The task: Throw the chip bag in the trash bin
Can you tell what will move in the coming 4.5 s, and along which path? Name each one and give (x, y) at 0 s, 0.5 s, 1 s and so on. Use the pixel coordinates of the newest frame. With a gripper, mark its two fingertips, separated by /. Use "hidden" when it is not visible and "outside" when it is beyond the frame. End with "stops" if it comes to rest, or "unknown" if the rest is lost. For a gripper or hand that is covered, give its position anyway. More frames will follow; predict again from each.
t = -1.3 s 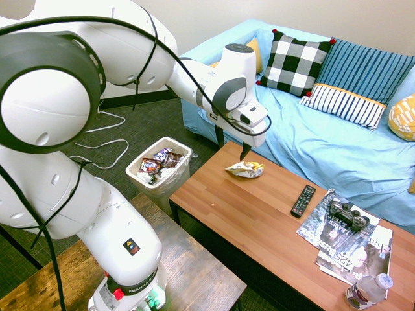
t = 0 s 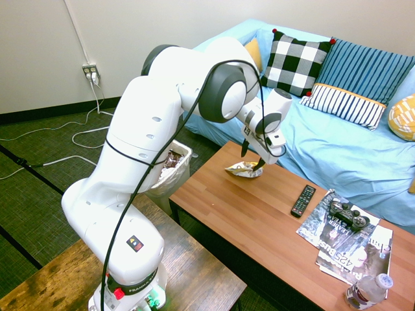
yellow and white chip bag: (246, 169) (246, 169) (246, 169) (248, 168) (249, 163) (224, 142) (187, 134) (169, 140) (164, 145) (171, 162)
gripper: (254, 169)/(244, 156) (252, 176)/(242, 163) (251, 177)/(242, 165) (249, 175)/(243, 166) (248, 168)/(246, 165) (230, 145)/(230, 145) (187, 134)/(187, 134) (167, 142)/(167, 142) (163, 143)/(163, 143) (167, 143)/(160, 142)

